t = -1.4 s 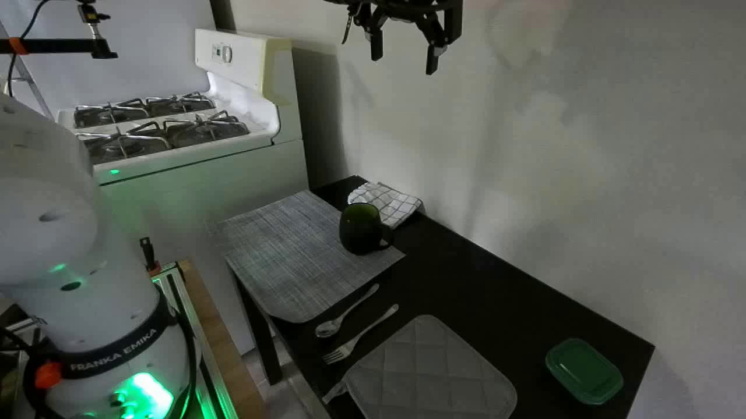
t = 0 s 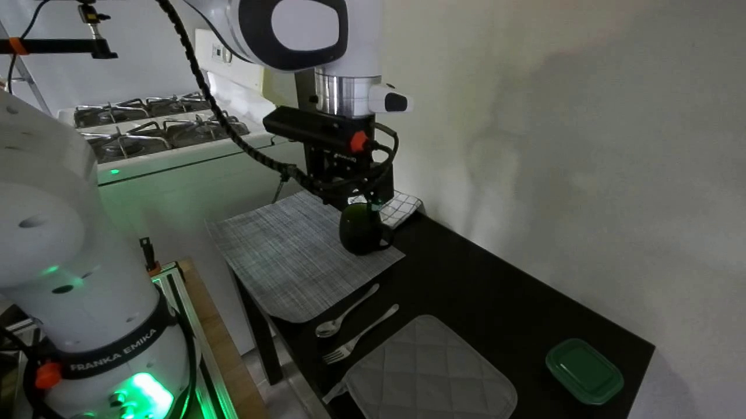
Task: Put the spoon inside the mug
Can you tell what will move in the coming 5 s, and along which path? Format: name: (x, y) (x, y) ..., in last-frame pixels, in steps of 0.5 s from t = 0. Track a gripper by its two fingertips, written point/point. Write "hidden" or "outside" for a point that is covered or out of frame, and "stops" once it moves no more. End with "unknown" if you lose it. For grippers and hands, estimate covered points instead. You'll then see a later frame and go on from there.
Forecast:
metal spoon: (344, 313) (344, 313) (344, 313) (344, 313) (344, 313) (345, 311) (351, 301) (357, 291) (365, 262) (364, 213) (352, 190)
gripper: (372, 220)/(331, 204) (389, 234)/(350, 221) (381, 257)/(343, 241) (371, 283)/(337, 266) (365, 299)/(338, 284) (361, 306)/(344, 295) (360, 303)/(357, 301) (364, 295)/(361, 293) (380, 255)/(376, 254) (373, 203)/(370, 202) (359, 175)/(356, 174)

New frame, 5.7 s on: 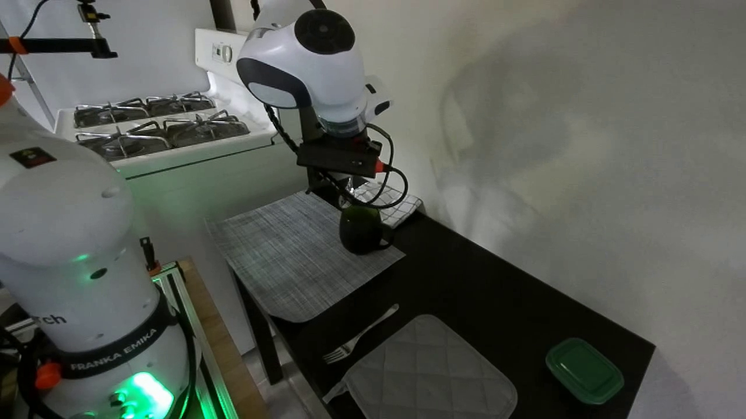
metal spoon: (350, 189) (356, 196) (360, 202) (362, 207) stops
gripper: (356, 166)/(352, 165) (360, 167)/(357, 166) (367, 176)/(364, 176) (369, 183)/(366, 183) (373, 186)/(370, 186) (372, 193)/(365, 192) (380, 192)/(354, 189) (380, 192)/(344, 190) (383, 206)/(346, 205) (386, 196)/(346, 195) (378, 186)/(337, 184)

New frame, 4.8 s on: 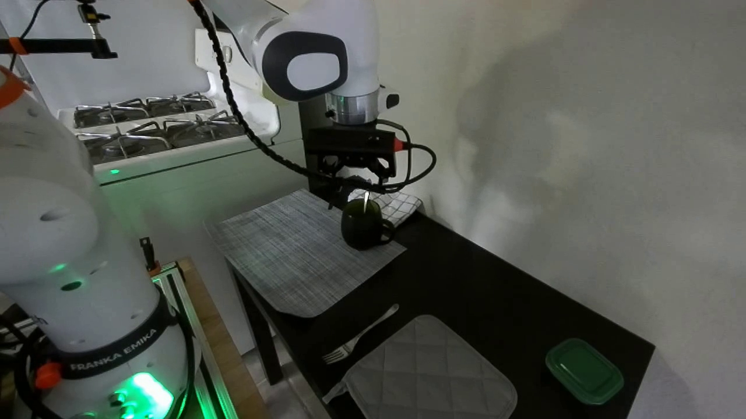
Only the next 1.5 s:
gripper: (380, 191)/(339, 189) (379, 180)/(337, 177) (378, 176)/(335, 172) (376, 176)/(334, 172)

